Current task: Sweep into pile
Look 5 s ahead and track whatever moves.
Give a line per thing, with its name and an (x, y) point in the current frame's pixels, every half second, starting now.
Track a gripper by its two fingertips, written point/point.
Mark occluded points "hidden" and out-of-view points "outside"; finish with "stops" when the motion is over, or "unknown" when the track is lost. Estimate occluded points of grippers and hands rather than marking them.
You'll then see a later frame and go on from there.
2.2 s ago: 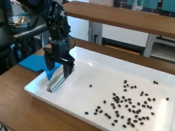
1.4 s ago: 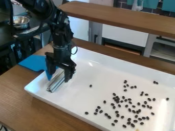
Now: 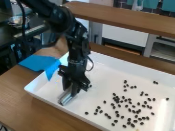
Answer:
silver metal bar: (72, 91) (89, 101) (106, 110) (123, 119) (137, 125) (134, 119) (115, 101) (96, 84) (96, 79) (103, 78) (106, 83)
dark coffee beans: (128, 105) (128, 106) (133, 109) (139, 112) (148, 115) stops
black robot gripper: (65, 90)/(73, 96) (81, 101)/(90, 108) (99, 110)/(108, 117) (115, 118)/(126, 126) (129, 125)/(141, 130) (126, 121)/(138, 127) (108, 102)/(118, 107) (90, 82)/(99, 87) (89, 77)/(97, 82) (96, 78)/(105, 82) (100, 82)/(109, 86)

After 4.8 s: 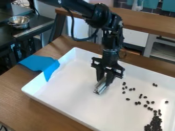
silver metal bar: (105, 82) (108, 84) (129, 97) (137, 102) (145, 102) (145, 101) (144, 99) (145, 100) (144, 102) (115, 90) (67, 70)
dark coffee beans: (149, 114) (149, 114) (151, 115) (153, 116) (155, 118) stops
black robot gripper: (99, 81)/(107, 86) (102, 83)/(110, 88) (122, 96)/(132, 103) (130, 100)/(140, 107) (138, 100)/(148, 107) (138, 100)/(149, 106) (137, 99)/(148, 105) (138, 100)/(150, 106) (137, 101)/(148, 106) (108, 88)/(117, 93) (59, 70)/(66, 76)

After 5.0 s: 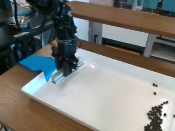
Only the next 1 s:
silver metal bar: (67, 70) (66, 74) (64, 78)
black robot gripper: (59, 70)/(66, 76) (56, 72)/(66, 78) (54, 73)/(67, 81)

